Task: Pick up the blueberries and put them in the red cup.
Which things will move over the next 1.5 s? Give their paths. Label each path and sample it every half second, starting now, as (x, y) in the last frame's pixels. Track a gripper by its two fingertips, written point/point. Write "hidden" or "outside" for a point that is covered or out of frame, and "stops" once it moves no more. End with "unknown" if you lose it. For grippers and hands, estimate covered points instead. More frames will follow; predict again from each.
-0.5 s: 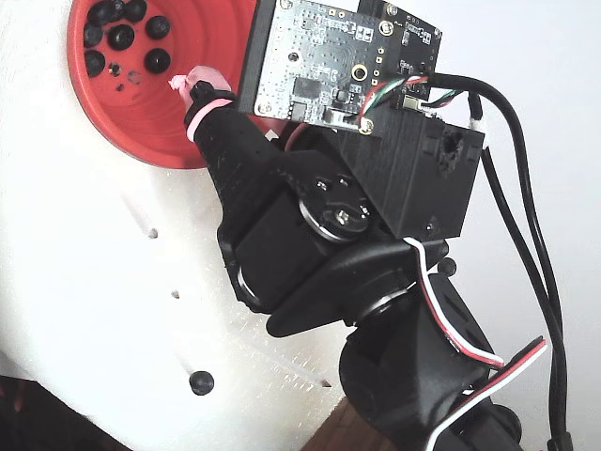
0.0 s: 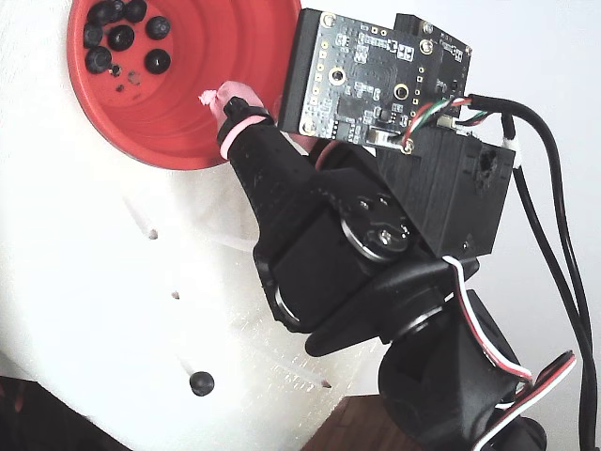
black gripper with pink fingertips: (223, 92)/(283, 102) (238, 115)/(299, 123) (254, 147)/(315, 152) (267, 183)/(327, 186)

